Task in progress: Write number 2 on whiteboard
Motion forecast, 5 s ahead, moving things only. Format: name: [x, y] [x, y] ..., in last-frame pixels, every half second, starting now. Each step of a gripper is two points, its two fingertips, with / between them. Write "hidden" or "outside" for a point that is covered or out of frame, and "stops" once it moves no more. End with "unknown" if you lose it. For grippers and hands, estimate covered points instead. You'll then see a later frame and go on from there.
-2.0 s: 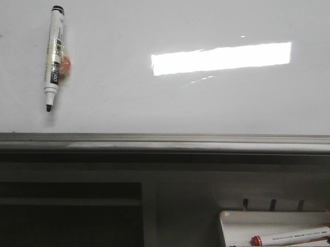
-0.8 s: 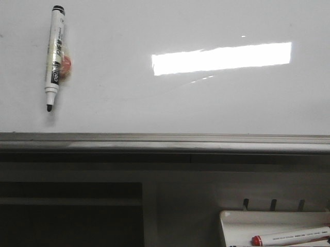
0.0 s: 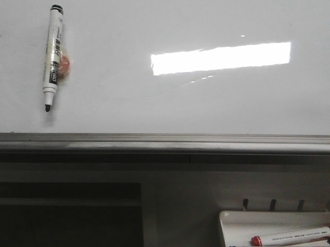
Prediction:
black whiteboard marker with taped red magnet: [54, 58] [54, 58] [54, 58] [54, 58] [54, 58] [57, 57] [67, 56] [81, 33] [68, 4] [47, 2] [58, 7]
left gripper: outside outside outside outside [61, 74]/[36, 69] [61, 86]/[46, 77] [65, 87]/[51, 77] [75, 68]/[60, 58] [54, 43]/[39, 29] [23, 43]/[10, 21] [27, 53]/[16, 25]
right gripper: outside outside outside outside outside outside outside outside outside [199, 14]/[220, 14] [131, 3]/[155, 0]

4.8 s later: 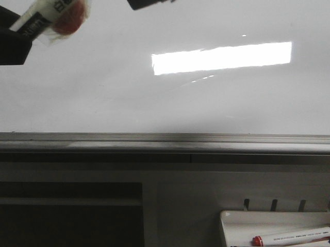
black whiteboard marker with taped red magnet: [57, 5] [58, 9] [60, 13] [63, 16] [117, 6] [132, 1] [154, 8] [182, 19] [194, 55] [211, 66] [154, 51]
left gripper: [28, 51]/[15, 23] [27, 55]/[16, 27] [24, 59]/[14, 30] [11, 62]/[4, 31] outside outside outside outside outside outside [20, 69]/[9, 18]
right gripper: [131, 3]/[155, 0] outside outside outside outside outside outside outside [218, 41]/[229, 48] [242, 60]/[252, 65] [184, 35]/[197, 43]

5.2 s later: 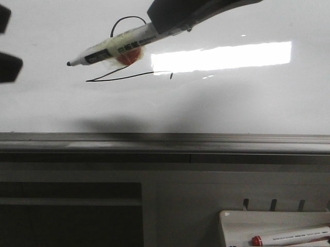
black whiteboard marker with taped red magnet: [127, 43] [122, 64] [92, 82] [94, 74] [98, 59] [48, 40] [35, 32] [47, 32] [51, 35] [53, 34] [55, 34]
left gripper: [20, 69]/[9, 18] [64, 99]/[56, 55] [71, 122]/[68, 80] [74, 111]/[62, 82] [77, 106]/[60, 79] [53, 76]/[35, 36] [50, 65]/[36, 19] [61, 66]/[55, 20] outside outside outside
right gripper: [154, 23]/[168, 32] [151, 40]/[166, 49] [119, 57]/[138, 64] [119, 50]/[138, 58] [111, 17]/[168, 26] outside outside outside outside outside outside

